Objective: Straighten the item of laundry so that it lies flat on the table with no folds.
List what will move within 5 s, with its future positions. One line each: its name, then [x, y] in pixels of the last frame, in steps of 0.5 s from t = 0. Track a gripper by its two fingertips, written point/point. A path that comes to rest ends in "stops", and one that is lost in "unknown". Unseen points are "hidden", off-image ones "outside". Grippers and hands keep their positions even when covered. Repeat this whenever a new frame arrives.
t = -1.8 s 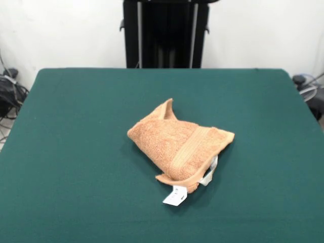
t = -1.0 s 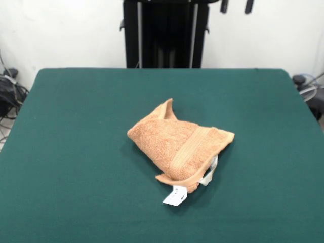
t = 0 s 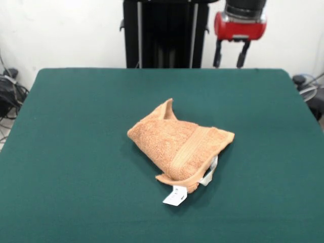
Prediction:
gripper: [239, 65]/[222, 66] [239, 85]/[222, 85] [237, 101]/[220, 102] [236, 114]/[218, 114] [234, 122]/[217, 122] [235, 135]/[219, 135] [229, 140]/[213, 140] [229, 141]/[213, 141] [235, 139]/[220, 139] stops

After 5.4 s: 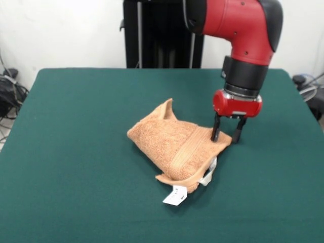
gripper: [235, 141]/[220, 141] [235, 141]/[220, 140] [235, 140]/[220, 139] [235, 140]/[220, 139] [227, 140]/[227, 140] [225, 140]/[225, 140] [226, 137]/[226, 137] [227, 126]/[227, 126] [226, 123]/[213, 121] [228, 121]/[211, 119] [229, 121]/[212, 119]

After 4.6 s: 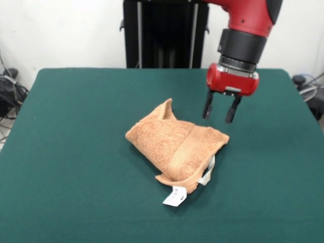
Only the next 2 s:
gripper: [228, 121]/[211, 119] [230, 122]/[214, 119] [237, 122]/[222, 120] [231, 124]/[217, 122] [231, 125]/[217, 123]

